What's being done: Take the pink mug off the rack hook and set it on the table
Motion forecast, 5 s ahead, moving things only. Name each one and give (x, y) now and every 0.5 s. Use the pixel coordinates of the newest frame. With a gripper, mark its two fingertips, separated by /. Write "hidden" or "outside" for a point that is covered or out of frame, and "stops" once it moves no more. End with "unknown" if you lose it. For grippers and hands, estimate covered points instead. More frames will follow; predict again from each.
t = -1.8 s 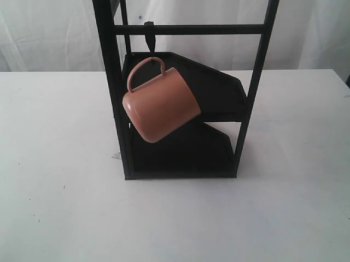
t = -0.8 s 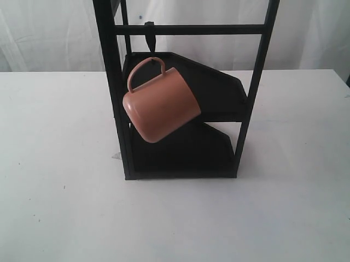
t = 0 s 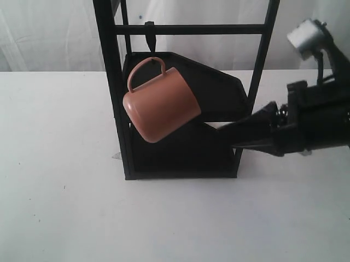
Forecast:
pink mug: (161, 104) (161, 104) (161, 104) (156, 105) (154, 105) (153, 106) (153, 106) (156, 106) (153, 100) (122, 125) (179, 194)
robot's right gripper: (218, 138)/(218, 138) (181, 127)/(181, 126) (187, 81)/(216, 60) (153, 132)/(174, 107) (151, 134)/(172, 109) (159, 125)/(168, 114) (160, 120)/(163, 116) (157, 121)/(158, 119) (155, 115)/(157, 113) (140, 145)/(141, 142) (179, 260)/(180, 255)

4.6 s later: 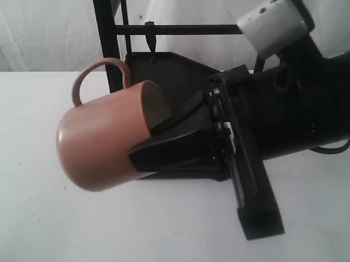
pink mug: (114, 133) (196, 209) (211, 207) (170, 186) (183, 198) (178, 203) (160, 202) (154, 200) (156, 202) (156, 205) (155, 206)
robot's right gripper: (131, 163)/(132, 159) (203, 231)/(204, 228) (208, 229)/(209, 226) (173, 208)/(174, 204) (176, 227)/(178, 224) (133, 225)/(136, 222) (141, 216)/(143, 214) (138, 215)/(140, 212) (141, 220)/(142, 218) (141, 220)/(142, 218) (136, 222)/(144, 211)

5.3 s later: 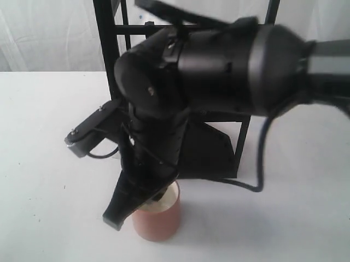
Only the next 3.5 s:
robot's right gripper: (144, 204)/(151, 194) (258, 126)/(258, 126) outside outside outside outside outside outside

